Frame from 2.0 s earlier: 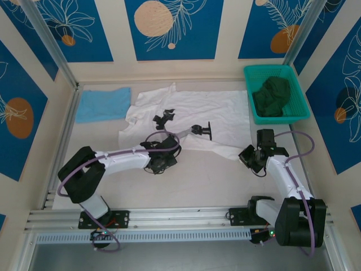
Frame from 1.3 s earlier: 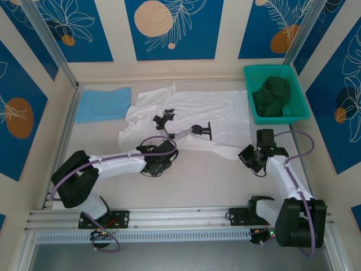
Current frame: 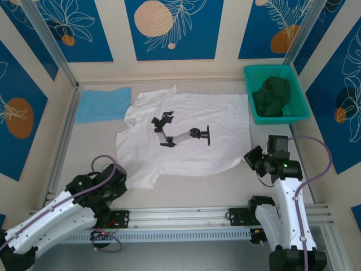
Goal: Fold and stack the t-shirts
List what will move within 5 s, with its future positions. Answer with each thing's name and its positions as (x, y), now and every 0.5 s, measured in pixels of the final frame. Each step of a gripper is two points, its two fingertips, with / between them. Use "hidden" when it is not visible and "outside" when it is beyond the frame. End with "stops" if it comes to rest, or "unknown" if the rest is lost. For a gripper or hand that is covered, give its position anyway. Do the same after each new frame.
white t-shirt with robot arm print: (182, 137) (182, 138) (183, 136) (184, 127) (184, 127) (184, 127) (184, 126) (183, 130) (181, 134) (180, 136) (179, 137)
robot's left gripper: (121, 189)/(121, 189) (122, 188)/(122, 188) (125, 166)/(125, 166) (128, 135)/(130, 134) (127, 122)/(130, 120) (128, 150)/(136, 147) (124, 163)/(136, 159) (126, 156)/(127, 155) (122, 162)/(123, 162) (113, 177)/(120, 173) (109, 164)/(120, 158)
robot's right gripper: (247, 158)/(247, 158) (248, 166)/(248, 166) (248, 152)/(248, 152) (250, 139)/(250, 139) (253, 132)/(260, 139) (240, 138)/(246, 144) (230, 151)/(234, 155) (238, 152)/(244, 158) (240, 156)/(245, 163) (248, 164)/(252, 173) (206, 154)/(215, 157)

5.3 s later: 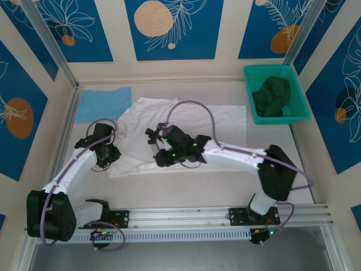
robot's left gripper: (111, 160)/(114, 158) (113, 169)/(114, 168) (113, 170)/(115, 169) (112, 170)/(114, 168) (112, 170)/(114, 168) (111, 170)/(113, 168) (109, 170)/(111, 168) (107, 161)/(112, 158) (113, 171)/(121, 166) (115, 180)/(122, 173) (114, 173)/(115, 172)
robot's right gripper: (159, 160)/(165, 158) (133, 164)/(139, 160) (135, 167)/(141, 161) (136, 169)/(142, 163) (138, 168)/(140, 166) (142, 155)/(142, 155) (152, 143)/(152, 143) (160, 139)/(169, 140) (206, 153)/(213, 156) (228, 158)/(232, 162) (235, 166)/(237, 169)

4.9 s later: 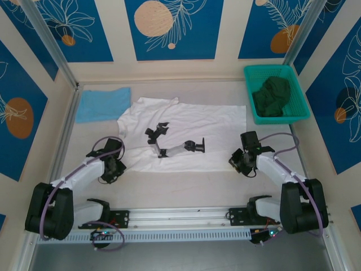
robot's left gripper: (116, 176)/(118, 174) (110, 173)/(110, 173) (101, 172)/(108, 168) (121, 162)/(129, 156) (128, 162)/(134, 154) (132, 163)/(137, 156) (134, 157)/(135, 156) (136, 150)/(139, 148) (123, 140)/(134, 134) (120, 168)/(128, 165) (119, 173)/(127, 169)
robot's right gripper: (232, 164)/(234, 166) (240, 168)/(242, 170) (239, 163)/(245, 172) (203, 157)/(213, 159) (197, 160)/(206, 161) (197, 159)/(206, 160) (197, 159)/(205, 160) (197, 159)/(206, 160) (221, 150)/(230, 155) (236, 166)/(238, 168) (245, 172)/(247, 176)

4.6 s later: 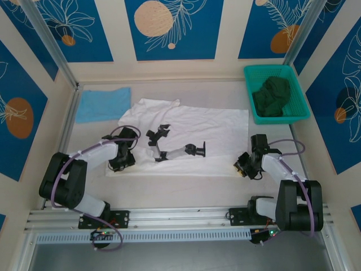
white t-shirt with robot arm print: (179, 141) (182, 146) (181, 148) stops
robot's left gripper: (119, 168)/(128, 165) (120, 174)/(128, 171) (116, 182)/(128, 175) (109, 142)/(119, 137) (116, 143)/(124, 139) (113, 137)/(115, 136) (105, 139)/(113, 134) (108, 155)/(115, 151) (104, 160)/(108, 158) (94, 161)/(104, 153) (120, 160)/(131, 157)
robot's right gripper: (237, 168)/(239, 170) (248, 173)/(250, 177) (259, 173)/(261, 180) (214, 146)/(225, 151) (208, 146)/(219, 150) (211, 147)/(222, 152) (216, 145)/(227, 150) (217, 146)/(227, 152) (230, 150)/(239, 159) (233, 151)/(242, 161) (223, 161)/(233, 168)

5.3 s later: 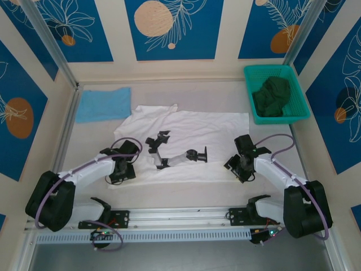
white t-shirt with robot arm print: (179, 147) (179, 147) (179, 147) (178, 148) (177, 152) stops
robot's left gripper: (118, 179)/(129, 176) (119, 179)/(130, 176) (128, 164)/(134, 163) (124, 180)/(129, 180) (123, 186)/(129, 185) (122, 197)/(129, 197) (129, 165)/(137, 163) (127, 164)/(136, 162) (133, 120)/(144, 116) (141, 128)/(148, 124) (143, 128)/(146, 126)
robot's right gripper: (229, 168)/(237, 176) (232, 169)/(239, 177) (229, 166)/(230, 167) (224, 176)/(225, 176) (225, 180)/(226, 181) (224, 183)/(227, 187) (221, 155)/(229, 165) (217, 148)/(226, 156) (217, 139)/(228, 146) (220, 129)/(231, 137) (222, 129)/(232, 136)

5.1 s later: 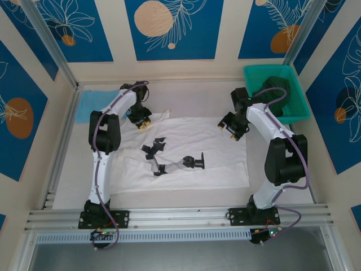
robot's left gripper: (143, 128)/(146, 126) (138, 131)/(143, 128) (141, 130)/(145, 127) (142, 131)/(145, 129) (144, 128)/(144, 128) (143, 124)/(143, 124) (132, 130)/(132, 130) (123, 142)/(123, 142) stops
robot's right gripper: (223, 129)/(232, 136) (223, 126)/(232, 134) (223, 126)/(232, 134) (223, 126)/(232, 134) (223, 127)/(233, 134) (228, 118)/(238, 126) (229, 112)/(239, 117) (228, 111)/(238, 116) (232, 119)/(242, 126) (235, 118)/(242, 123) (238, 120)/(240, 121)

